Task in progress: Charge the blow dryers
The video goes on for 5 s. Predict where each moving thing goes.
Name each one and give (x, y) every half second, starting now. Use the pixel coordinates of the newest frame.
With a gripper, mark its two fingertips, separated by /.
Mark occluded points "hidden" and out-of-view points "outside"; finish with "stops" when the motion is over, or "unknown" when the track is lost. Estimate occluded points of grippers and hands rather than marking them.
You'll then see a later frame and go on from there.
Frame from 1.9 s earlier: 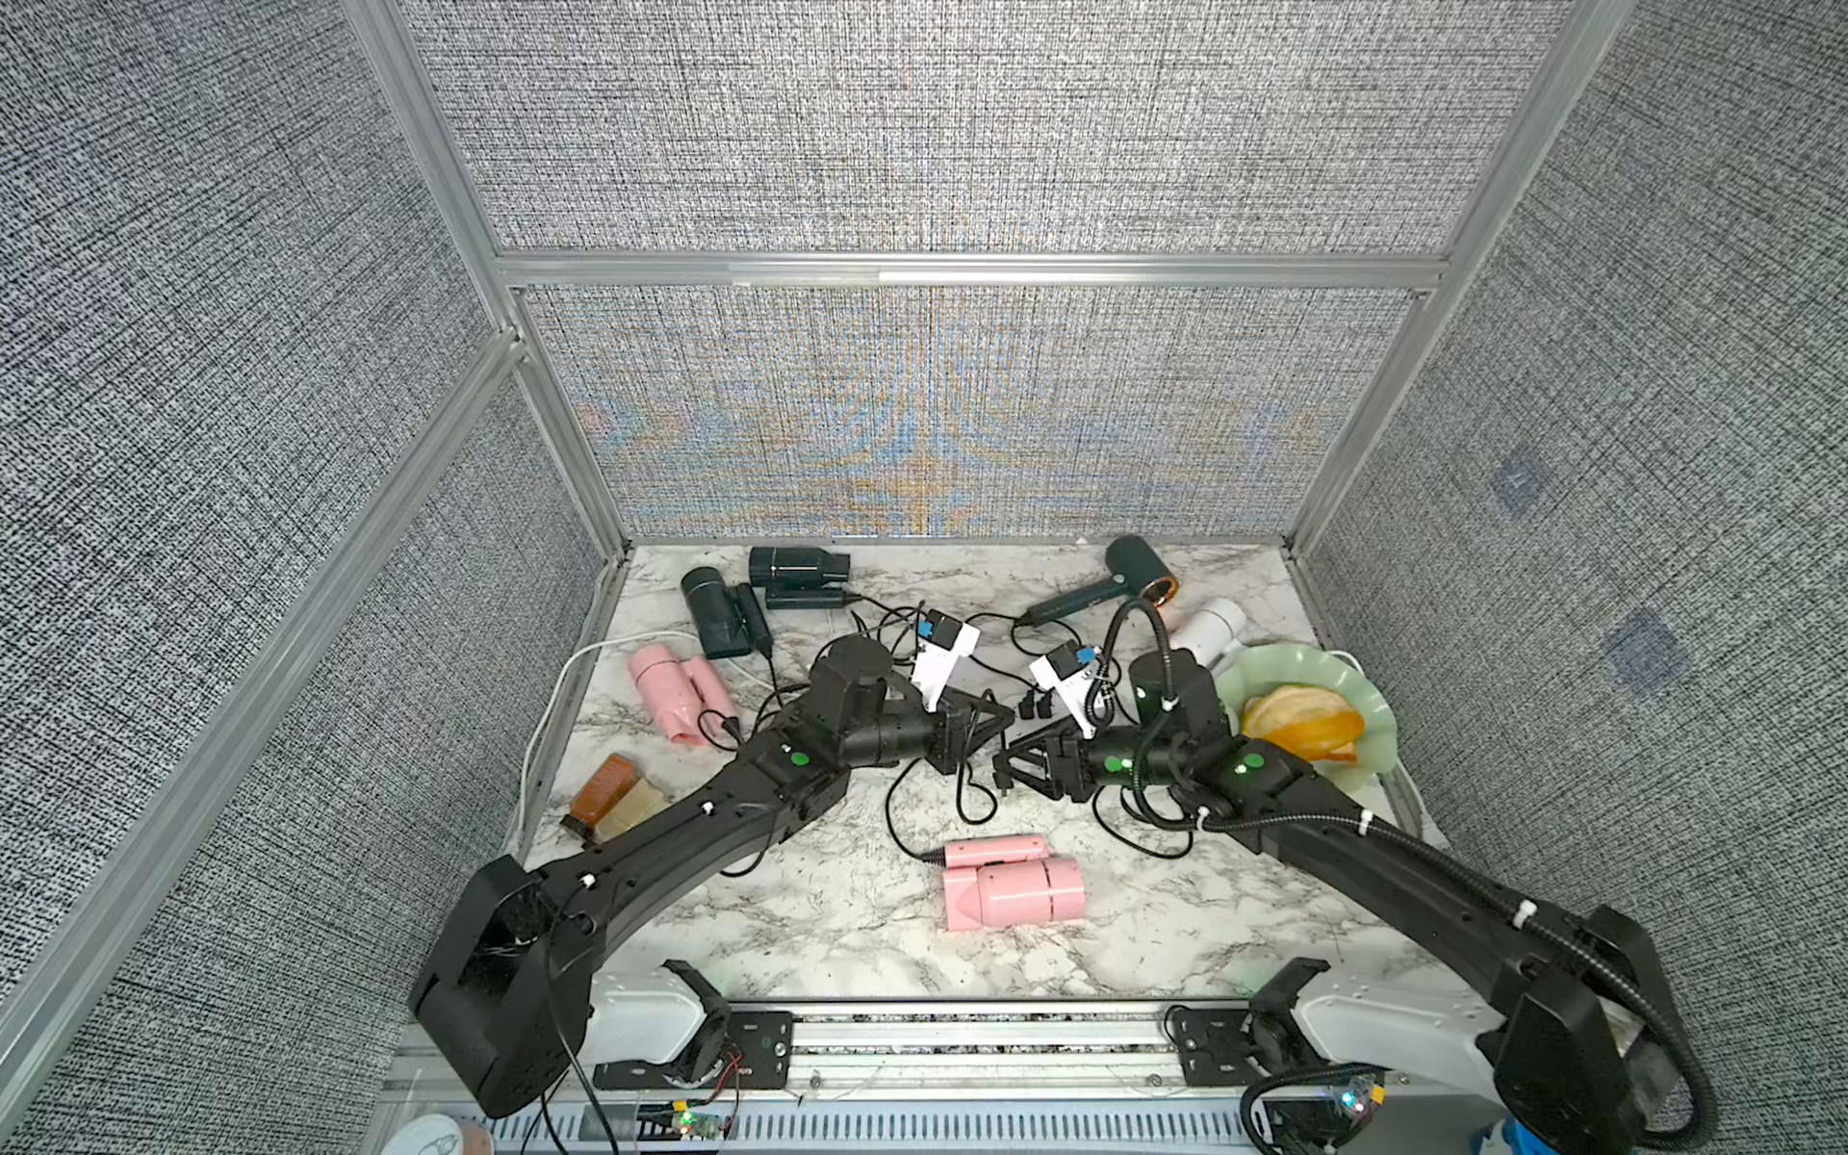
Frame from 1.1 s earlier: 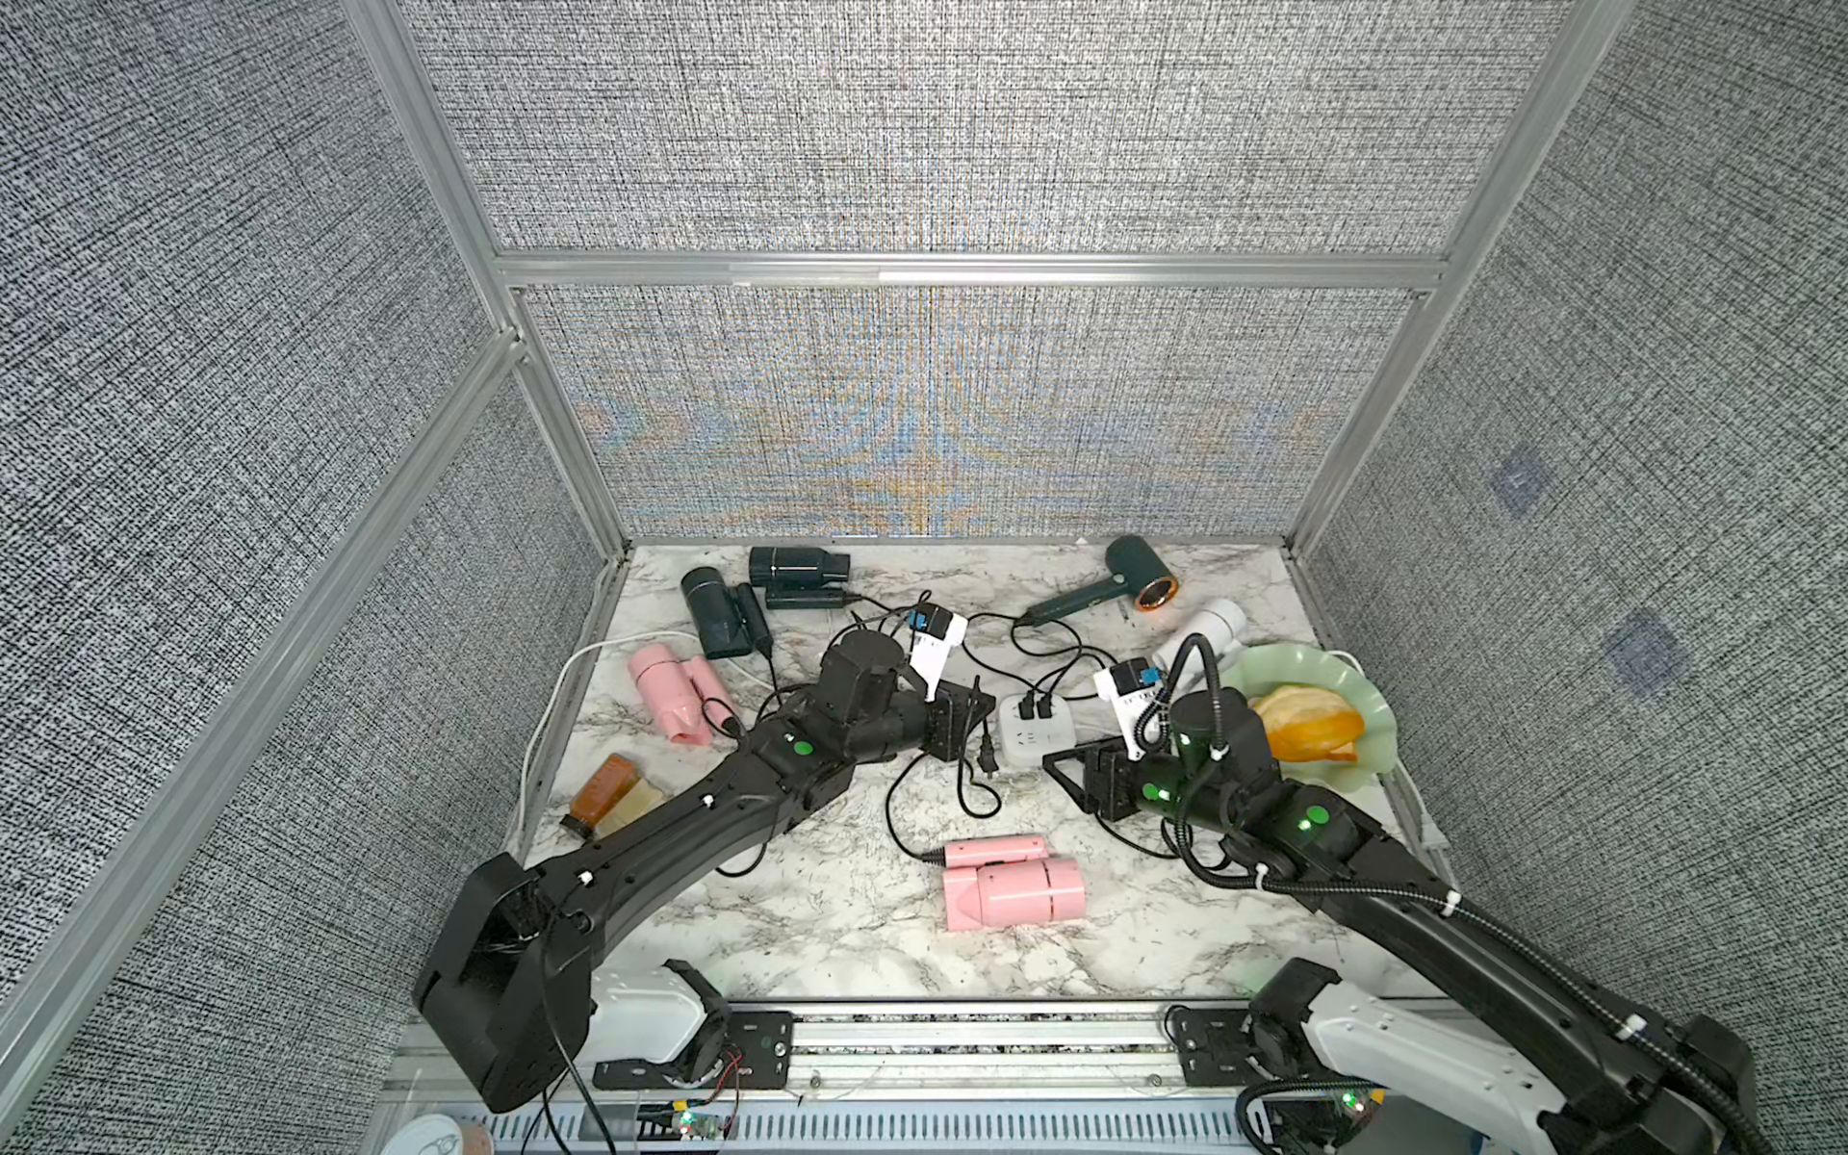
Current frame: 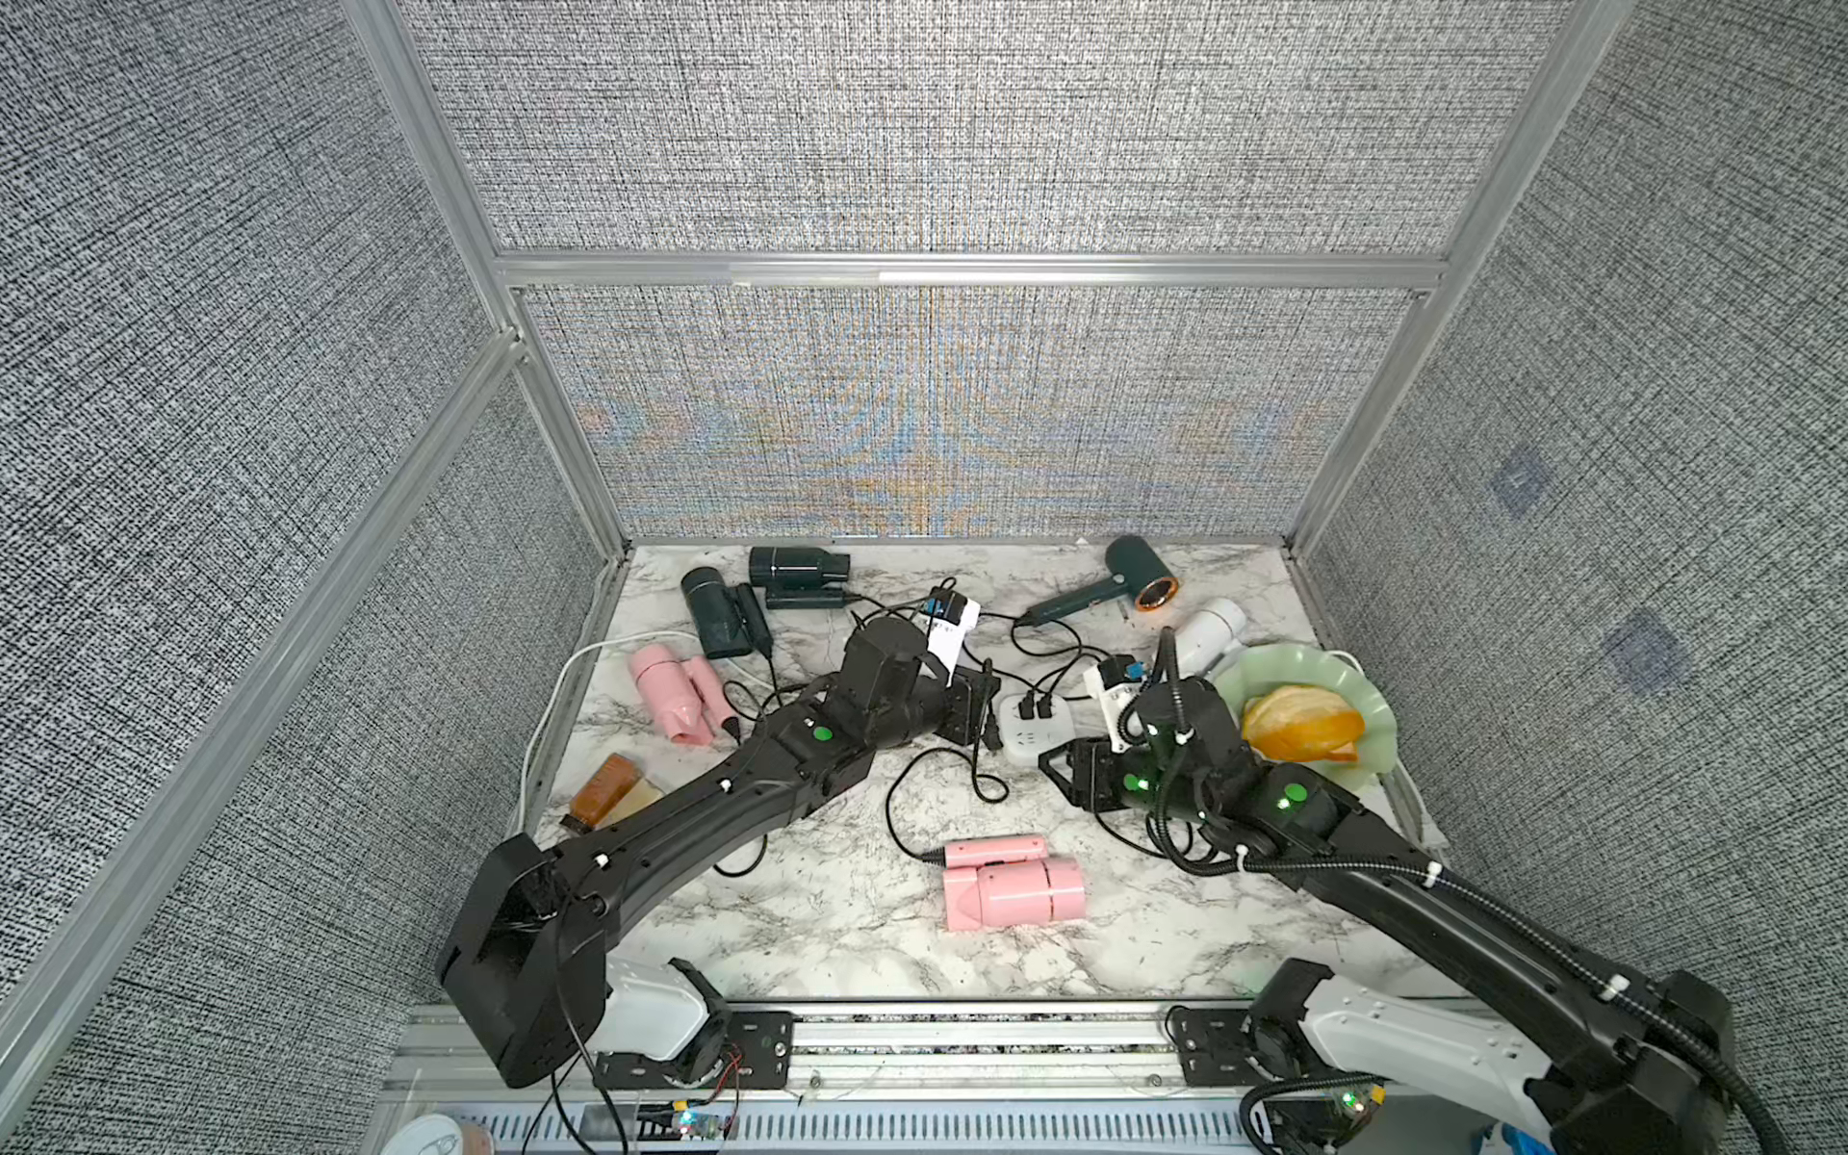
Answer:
black power plug: (990, 733) (988, 733) (985, 736) (988, 736) (1009, 723) (1031, 710) (1034, 713) stops
left gripper: (999, 687)/(993, 705) (996, 687)/(990, 705) (993, 690)/(988, 707) (996, 693)/(990, 710) (988, 726)/(977, 749) (979, 759)/(964, 788) (985, 777)/(962, 808) stops
right gripper: (1037, 757)/(1060, 791) (1025, 759)/(1048, 791) (1002, 748)/(1028, 777) (982, 728)/(990, 754) (1006, 718)/(1013, 738) (1031, 707)/(1037, 722) stops

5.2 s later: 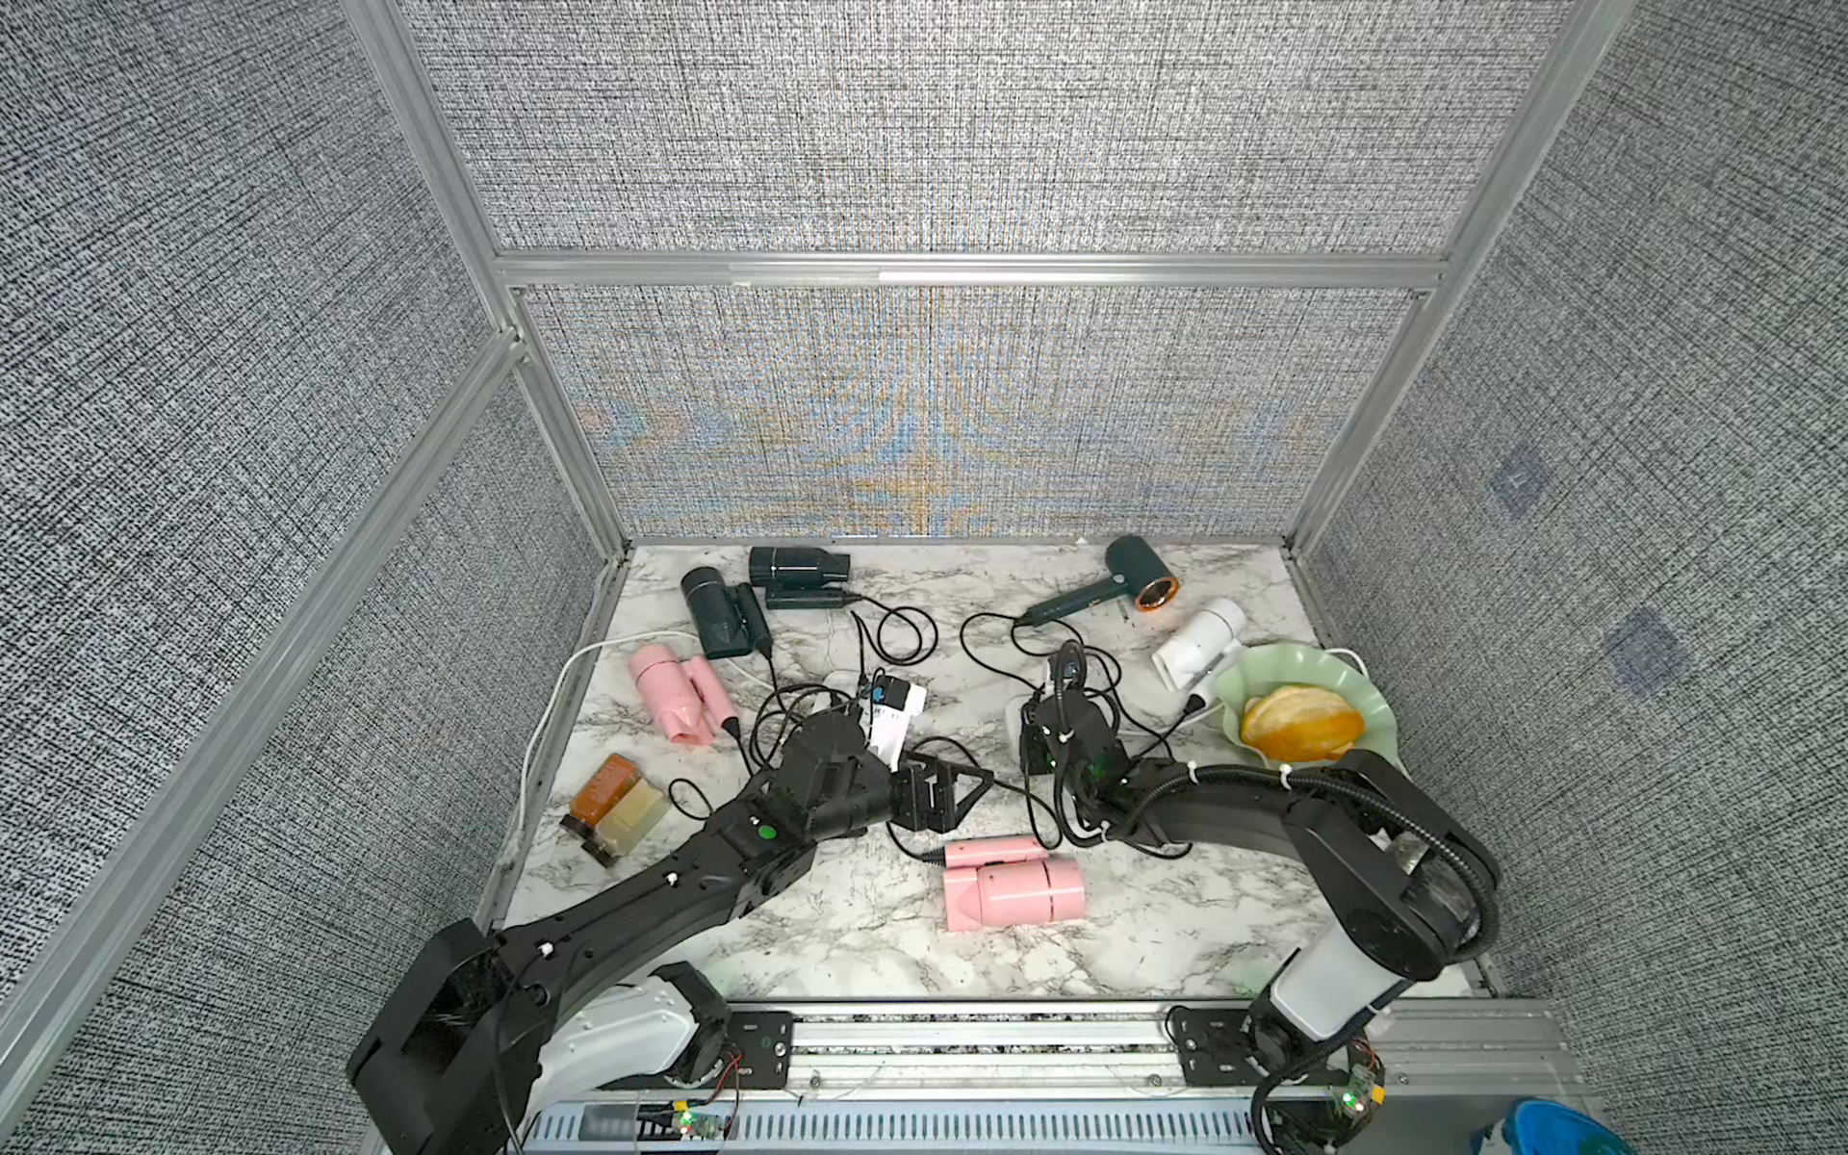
left gripper: (993, 774)/(967, 811) (990, 777)/(964, 811) (988, 780)/(962, 814) (989, 770)/(960, 809) (986, 767)/(958, 808) (982, 768)/(952, 809) (976, 759)/(944, 803) (965, 758)/(935, 805) (933, 746)/(910, 797) (873, 724)/(852, 774) (835, 721)/(765, 747)
right gripper: (1028, 722)/(1039, 731) (1031, 725)/(1042, 733) (1034, 728)/(1045, 736) (1035, 729)/(1048, 736) (1040, 732)/(1056, 737) (1045, 734)/(1063, 740) (1045, 736)/(1066, 742) (1062, 753)/(1080, 766) (1086, 757)/(1102, 777) (1117, 744)/(1131, 771) (1130, 741)/(1141, 771)

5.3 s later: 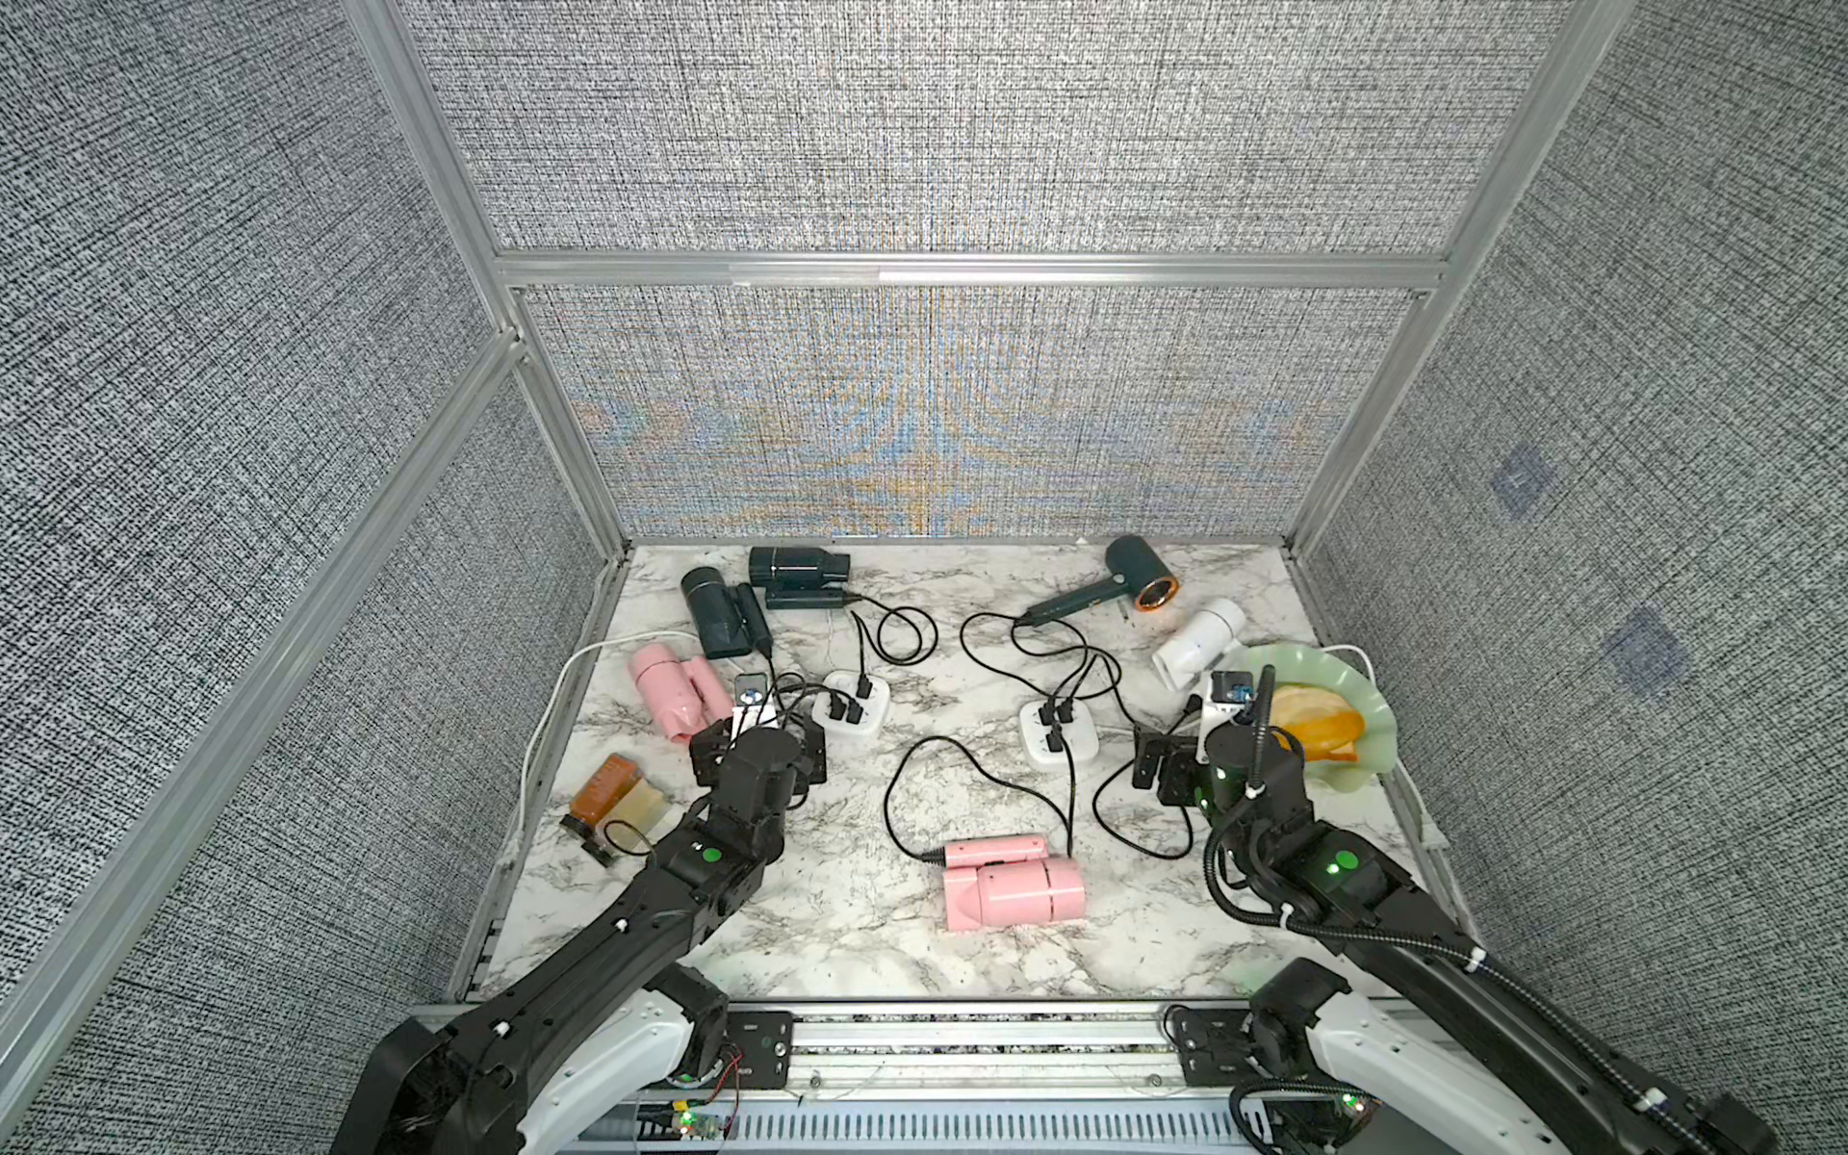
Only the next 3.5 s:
left gripper: (811, 719)/(713, 731) (774, 710)/(653, 728) (757, 713)/(644, 731) stops
right gripper: (1138, 739)/(1146, 771) (1138, 736)/(1149, 768) (1152, 722)/(1161, 757) (1158, 713)/(1166, 748) (1178, 713)/(1184, 748) stops

